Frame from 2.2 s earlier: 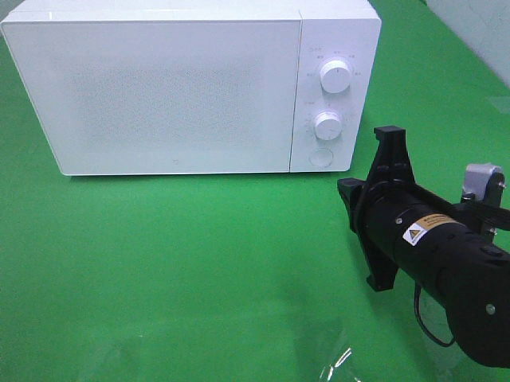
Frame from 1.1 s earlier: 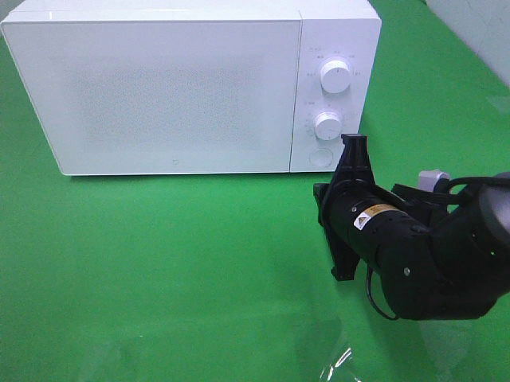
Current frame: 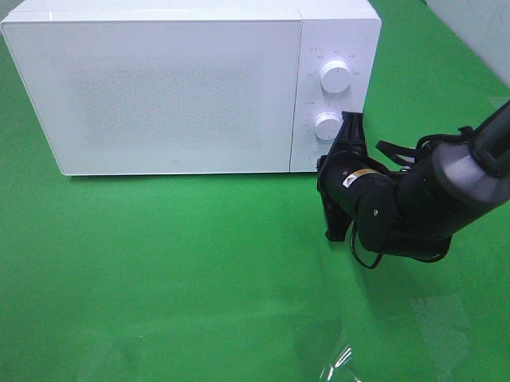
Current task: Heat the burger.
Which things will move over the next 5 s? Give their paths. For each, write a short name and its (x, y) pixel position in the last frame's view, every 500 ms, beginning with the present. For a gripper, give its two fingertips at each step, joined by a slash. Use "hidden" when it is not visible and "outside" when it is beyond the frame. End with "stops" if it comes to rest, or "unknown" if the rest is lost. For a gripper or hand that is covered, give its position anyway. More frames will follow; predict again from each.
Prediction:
white microwave door: (162, 97) (162, 97) (162, 97) (162, 97) (160, 103) (142, 129) (107, 159) (92, 169) stops
right gripper: (323, 158)/(322, 164) (323, 155)/(322, 161) (322, 153)/(322, 158) (321, 151)/(320, 157) (319, 151)/(318, 156) (316, 151)/(316, 157) (316, 151)/(316, 157) (319, 152)/(318, 158) (326, 156)/(325, 161) (328, 165)/(328, 171) (327, 177)/(327, 183)

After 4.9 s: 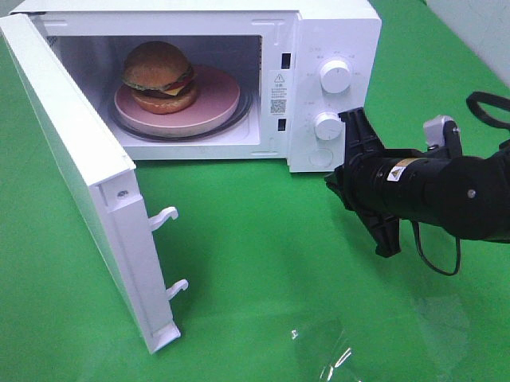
right gripper: (328, 176)/(328, 182) (321, 184)/(322, 190) (314, 192)/(316, 199) (314, 213)/(318, 220) (355, 206)/(357, 199) (349, 207)/(349, 159) (357, 223)/(350, 129) (349, 206)/(340, 112) (319, 175)/(311, 87) (277, 152)/(269, 75) (237, 153)/(229, 81)

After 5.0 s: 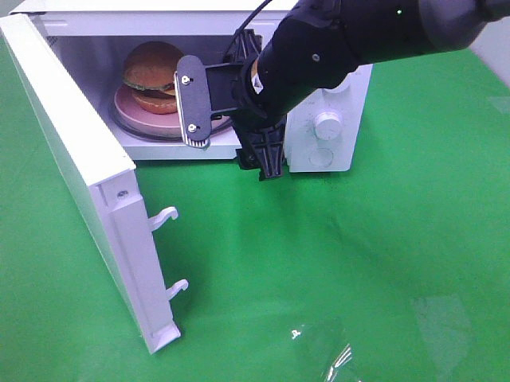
pink plate: (178, 99) (178, 99) (178, 99) (178, 99) (178, 99) (178, 99) (181, 99) (186, 105) (192, 115) (195, 126) (200, 136)
burger: (160, 77) (160, 77) (160, 77) (160, 77) (160, 77) (160, 77) (163, 78) (166, 83) (169, 92) (168, 105) (168, 117)
right gripper: (237, 153)/(229, 81) (214, 153)/(207, 85) (199, 153)/(193, 88) (184, 154)/(179, 92) (179, 164)/(175, 103) (177, 165)/(173, 109) (175, 143)/(173, 120) (180, 136)/(178, 129) (184, 147)/(182, 140) (190, 161)/(187, 153) (199, 175)/(196, 166)

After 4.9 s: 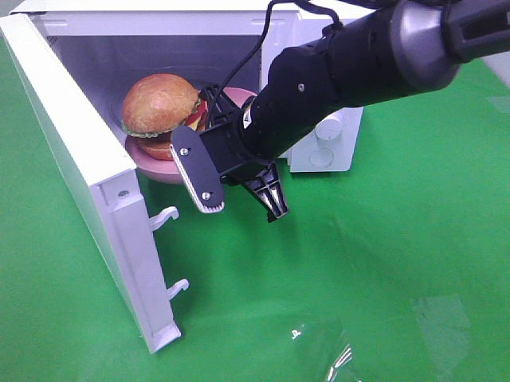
pink plate: (197, 135) (213, 140) (226, 159) (261, 171) (310, 175) (380, 169) (442, 170) (499, 176) hidden hidden hidden
burger: (165, 117) (180, 119) (193, 135) (224, 142) (271, 141) (342, 130) (417, 131) (494, 140) hidden hidden hidden
right gripper: (197, 173)/(194, 164) (208, 183)/(205, 173) (219, 212)/(214, 201) (270, 233)/(266, 221) (328, 246)/(323, 231) (396, 248)/(391, 227) (452, 243)/(448, 223) (500, 234)/(500, 218) outside (508, 259)/(508, 247) (508, 264)/(508, 252)

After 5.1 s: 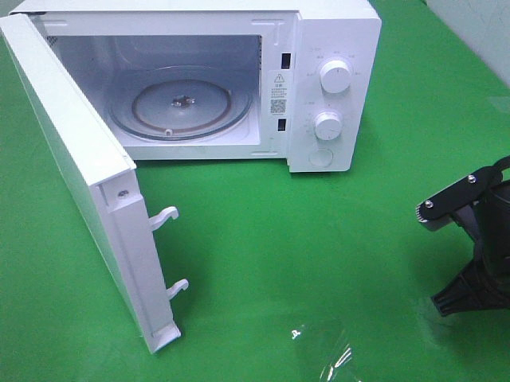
right gripper: (508, 265)/(508, 253) (500, 263)/(500, 251) (470, 279)/(483, 235) (438, 267)/(422, 219) outside outside outside outside outside outside outside

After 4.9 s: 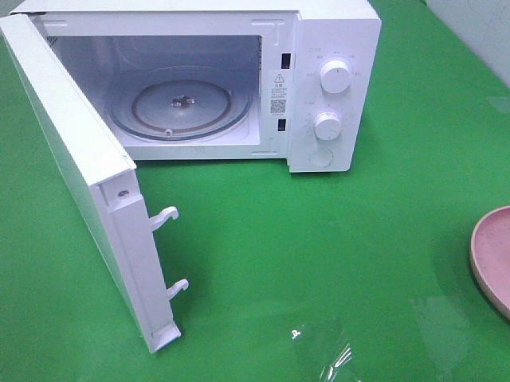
white microwave door: (92, 169) (92, 169) (92, 169) (92, 169) (92, 169) (92, 169) (114, 152) (157, 111) (160, 104) (162, 97) (162, 97)
left gripper: outside outside outside outside outside (15, 142)/(18, 148) (72, 136)/(76, 142) (135, 107)/(140, 113) (187, 99)/(193, 104) (240, 91)/(245, 94) (249, 133)/(255, 136)

